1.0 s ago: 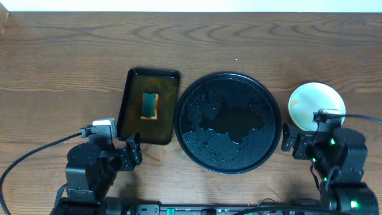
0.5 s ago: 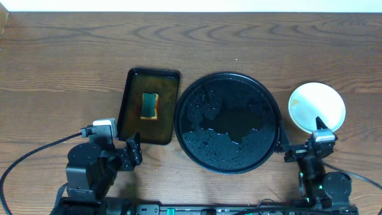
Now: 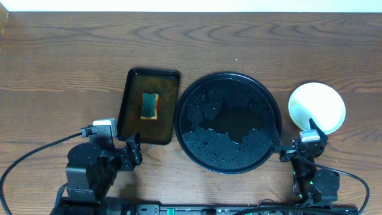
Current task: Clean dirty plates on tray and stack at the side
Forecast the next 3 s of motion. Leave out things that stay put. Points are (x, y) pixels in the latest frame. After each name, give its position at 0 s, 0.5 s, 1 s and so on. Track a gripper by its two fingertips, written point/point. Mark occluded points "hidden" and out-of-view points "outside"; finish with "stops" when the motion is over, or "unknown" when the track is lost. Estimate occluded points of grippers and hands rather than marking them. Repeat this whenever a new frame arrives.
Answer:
robot's left gripper: (111, 136)/(137, 135) (111, 136)/(137, 135) (111, 137)/(137, 135) (113, 120)/(136, 120) (111, 123)/(135, 122) stops

